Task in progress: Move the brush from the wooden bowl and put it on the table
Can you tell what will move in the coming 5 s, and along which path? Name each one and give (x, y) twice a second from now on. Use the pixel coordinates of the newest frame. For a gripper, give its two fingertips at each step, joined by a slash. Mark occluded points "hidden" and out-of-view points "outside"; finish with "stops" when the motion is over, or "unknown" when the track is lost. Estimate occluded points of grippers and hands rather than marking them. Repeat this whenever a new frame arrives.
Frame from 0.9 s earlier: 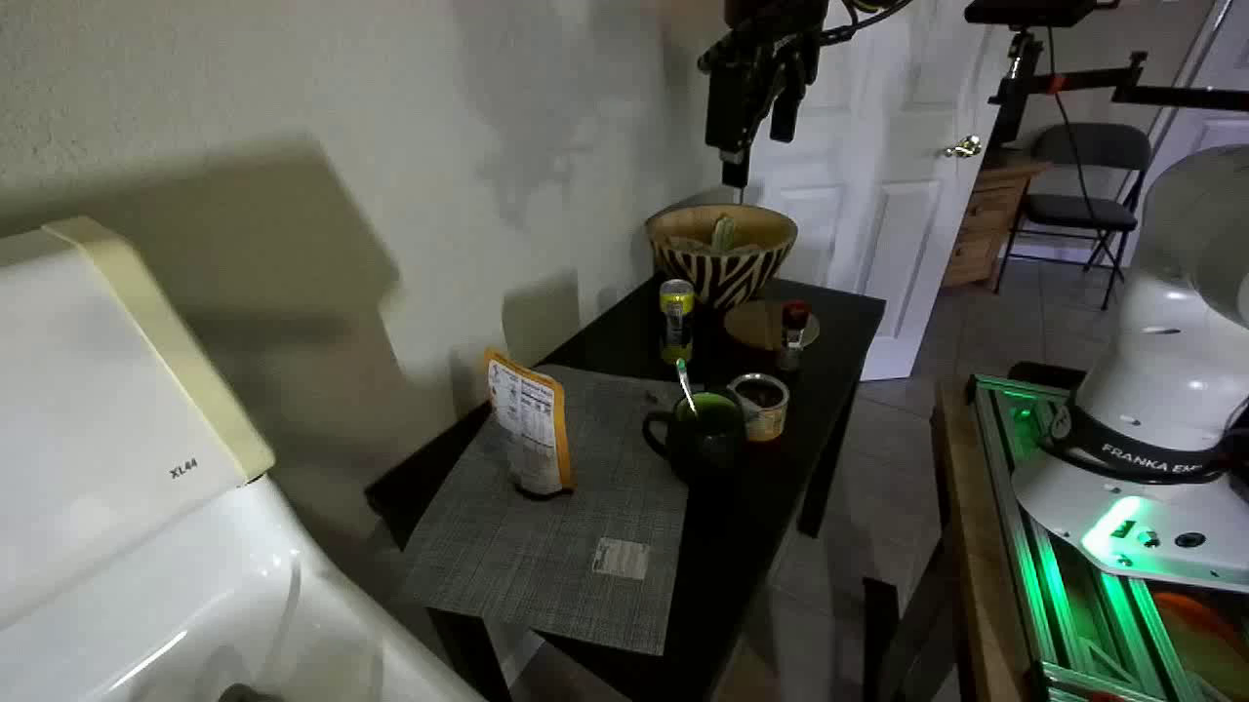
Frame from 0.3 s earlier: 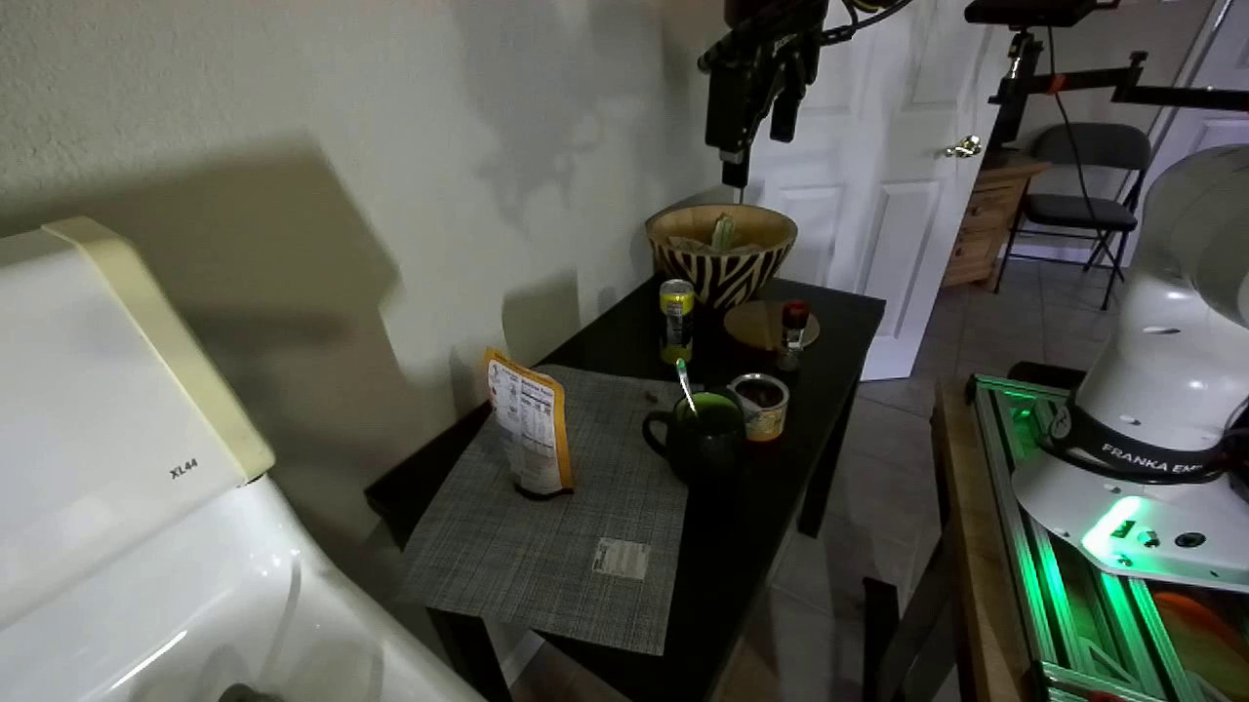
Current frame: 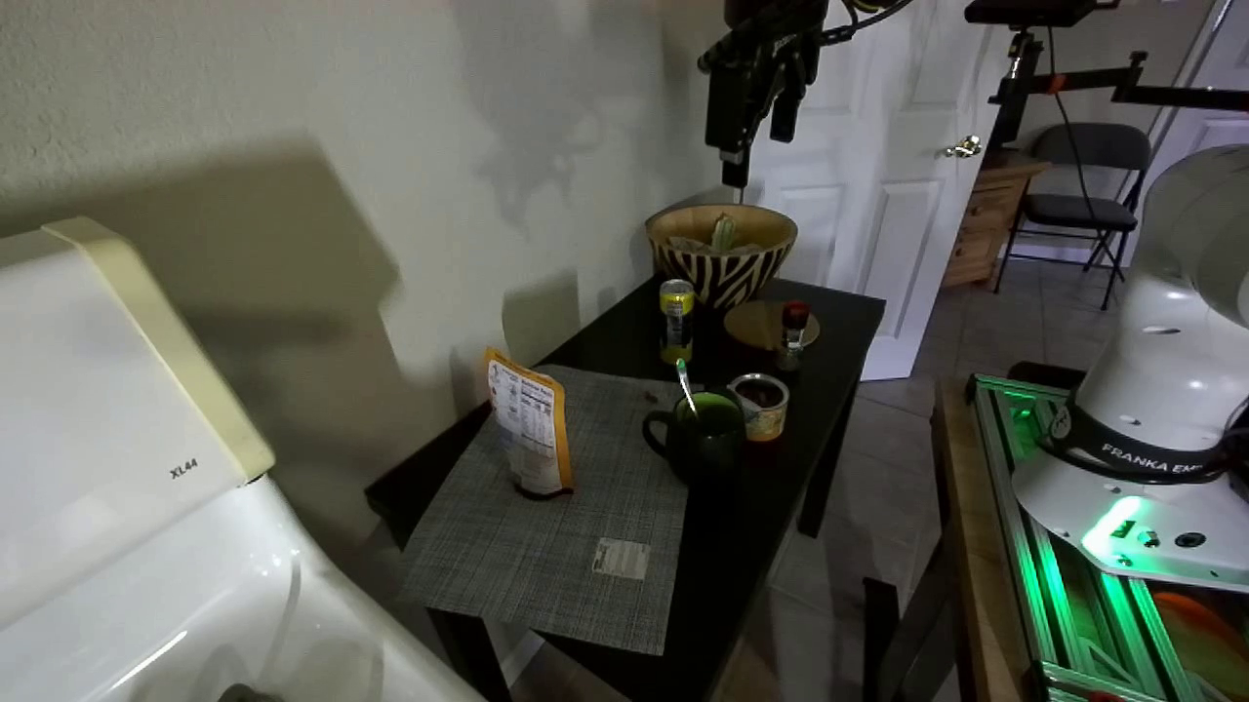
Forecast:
gripper: (779, 139)/(737, 181) (780, 113)/(731, 143) (802, 118)/(757, 135) (811, 141)/(767, 153) (795, 152)/(751, 164) (789, 182)/(748, 193) (768, 179)/(728, 186) (742, 211)/(703, 208) (744, 223)/(705, 219) stops

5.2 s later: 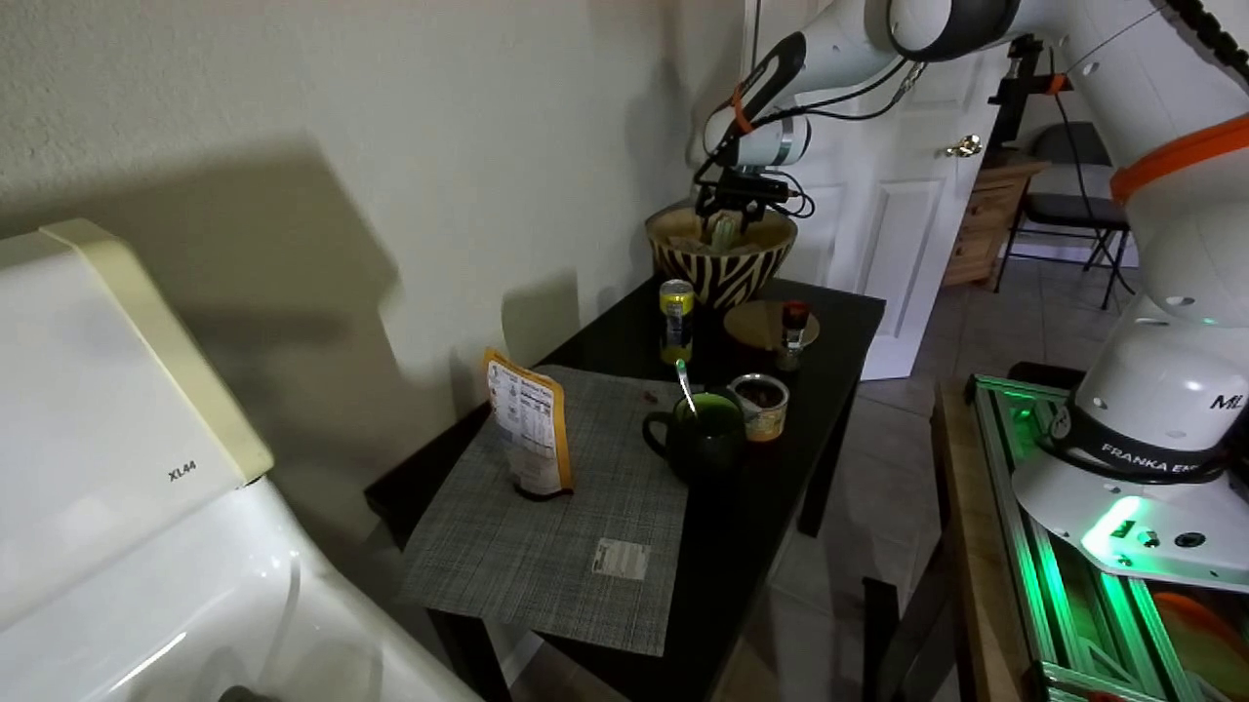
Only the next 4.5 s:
white and green scrub brush: (722, 238) (719, 236) (708, 215) (716, 196) (712, 211) (681, 257) (658, 315) (640, 341) (631, 353) (624, 377)
gripper: (741, 234)/(706, 231) (730, 241)/(710, 240) (717, 218)/(706, 218) (720, 195)/(709, 194) (707, 203)/(696, 202) (668, 247)/(658, 246) (650, 311)/(639, 314) (624, 326)/(612, 330) (617, 343)/(606, 348) (632, 330)/(604, 345)

